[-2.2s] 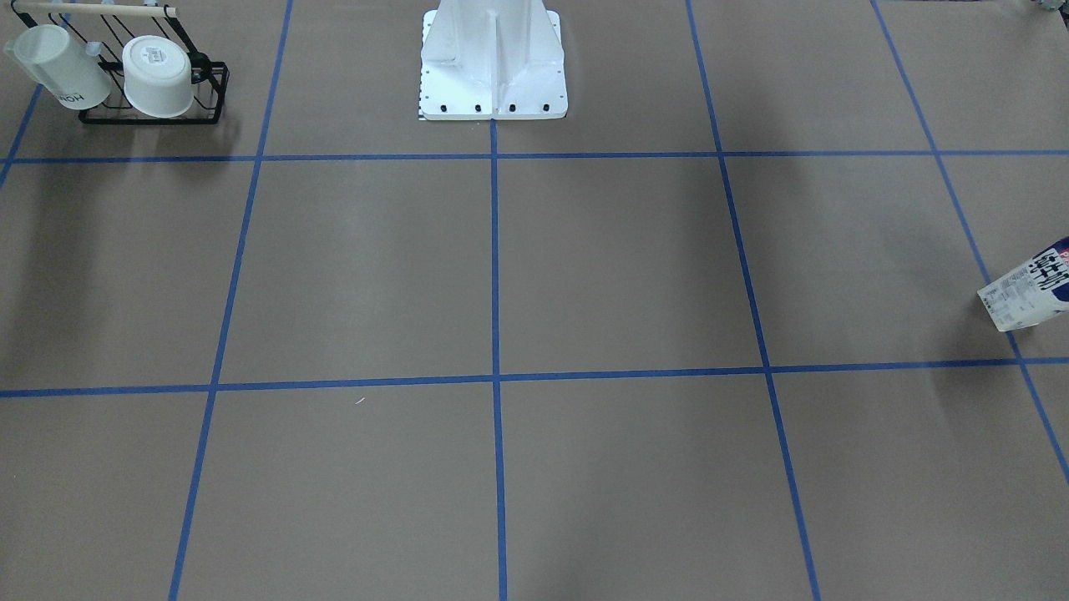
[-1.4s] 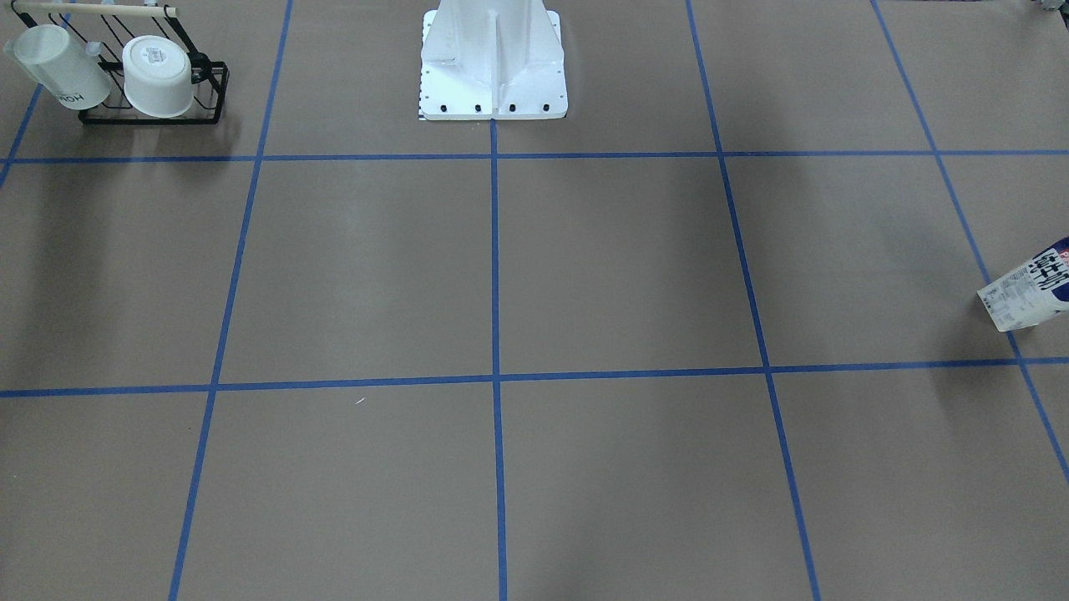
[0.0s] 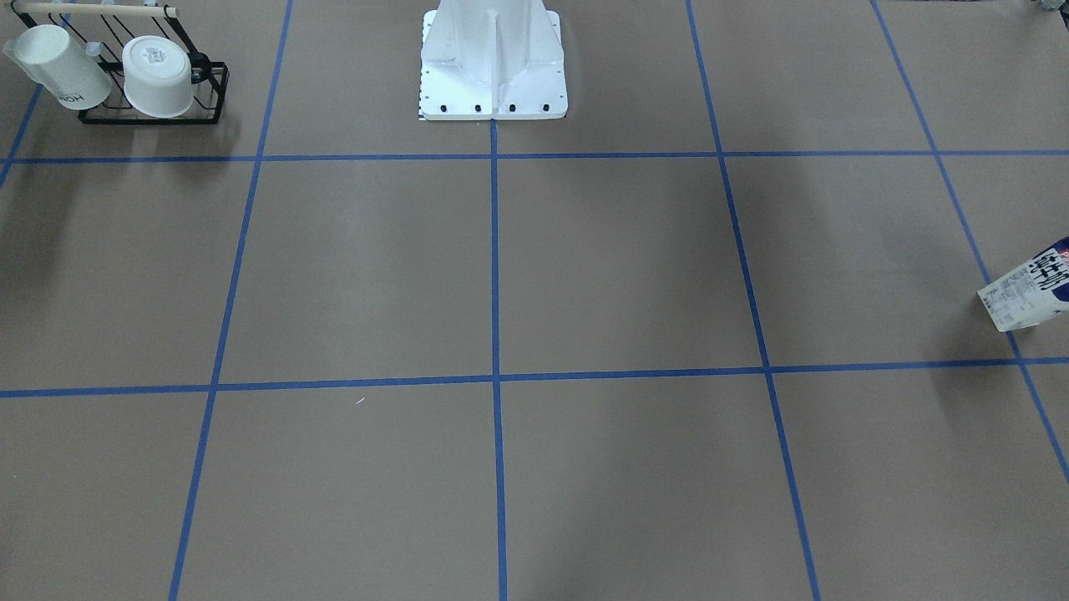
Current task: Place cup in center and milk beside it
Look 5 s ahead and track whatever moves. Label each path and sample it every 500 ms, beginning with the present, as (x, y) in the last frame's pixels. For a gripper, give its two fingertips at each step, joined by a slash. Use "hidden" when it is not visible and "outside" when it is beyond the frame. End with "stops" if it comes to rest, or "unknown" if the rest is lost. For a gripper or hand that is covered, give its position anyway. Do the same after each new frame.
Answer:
white cup: hidden hidden hidden hidden hidden hidden hidden hidden (393, 285) (490, 234) (499, 235)
robot's right gripper: outside outside outside outside outside outside (64, 345)/(60, 347) (346, 304)/(343, 304) (475, 237)/(472, 237) (523, 230)/(520, 230) (529, 231)/(526, 230)

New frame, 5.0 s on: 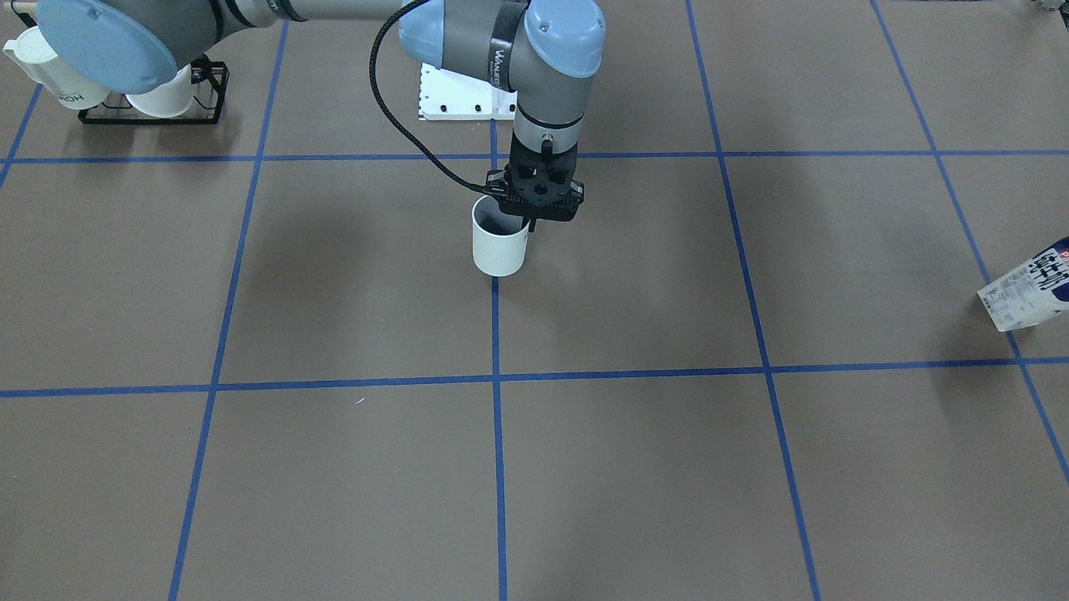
robot's right gripper: (529, 231)/(526, 230) (532, 238)/(530, 237) (532, 246)/(523, 245) (547, 257)/(494, 252) (484, 298)/(407, 300) (169, 355)/(75, 375) outside outside stops

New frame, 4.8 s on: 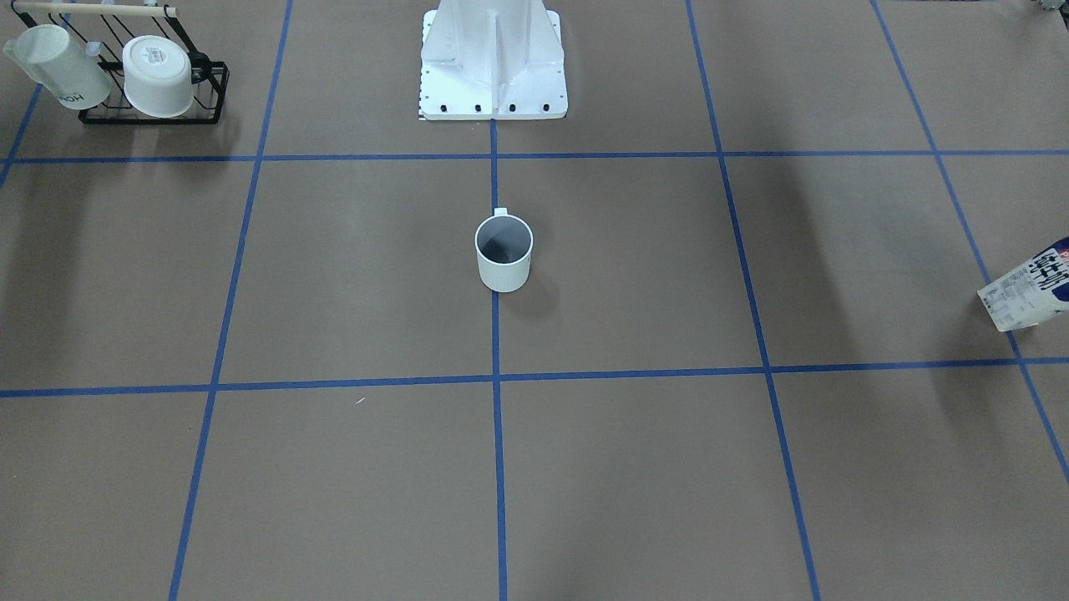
blue and white milk carton: (1034, 287) (1034, 287) (1034, 287) (1034, 287) (1033, 286) (1031, 280) (1028, 274) (932, 260) (805, 243) (681, 227) (625, 232)
robot's left gripper: outside outside outside outside outside outside outside (1050, 230)/(1017, 229) (847, 223)/(813, 227) (684, 207)/(649, 212) (632, 212)/(597, 216)

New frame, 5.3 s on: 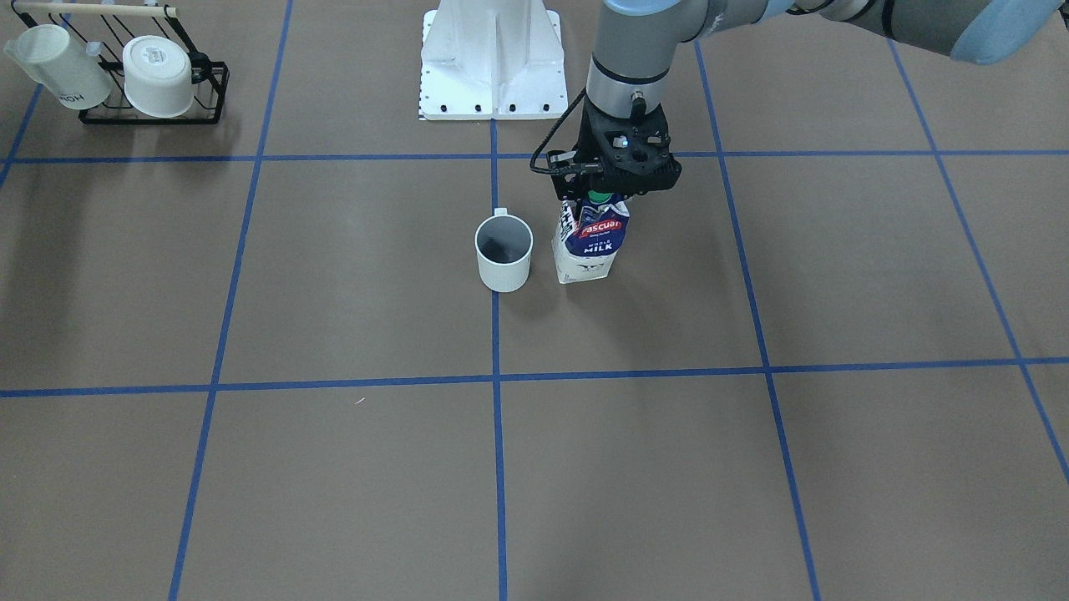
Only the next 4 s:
robot's left gripper: (613, 218)/(579, 220) (602, 231)/(569, 232) (617, 221)/(554, 222) (638, 211)/(570, 209) (811, 257)/(737, 248) outside/(997, 238) outside outside outside

